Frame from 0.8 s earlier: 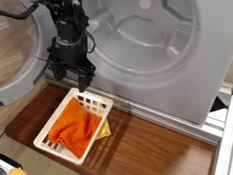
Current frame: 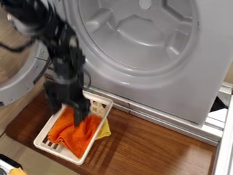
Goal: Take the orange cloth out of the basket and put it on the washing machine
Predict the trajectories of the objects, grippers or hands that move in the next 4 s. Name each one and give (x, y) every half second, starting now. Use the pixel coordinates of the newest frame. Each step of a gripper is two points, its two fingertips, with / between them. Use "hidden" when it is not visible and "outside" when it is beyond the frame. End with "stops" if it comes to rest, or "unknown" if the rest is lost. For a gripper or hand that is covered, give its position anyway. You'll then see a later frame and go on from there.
orange cloth: (74, 128) (75, 130) (75, 133) (80, 117) (87, 89) (98, 63) (122, 52) (132, 57) (131, 58)
black robot gripper: (55, 114)/(77, 126) (60, 120)/(76, 129) (66, 126)/(74, 131) (71, 111)/(77, 114) (76, 81)/(82, 85) (86, 54)/(91, 57) (111, 43)/(117, 46) (121, 52)/(127, 56) (117, 53)/(131, 61)

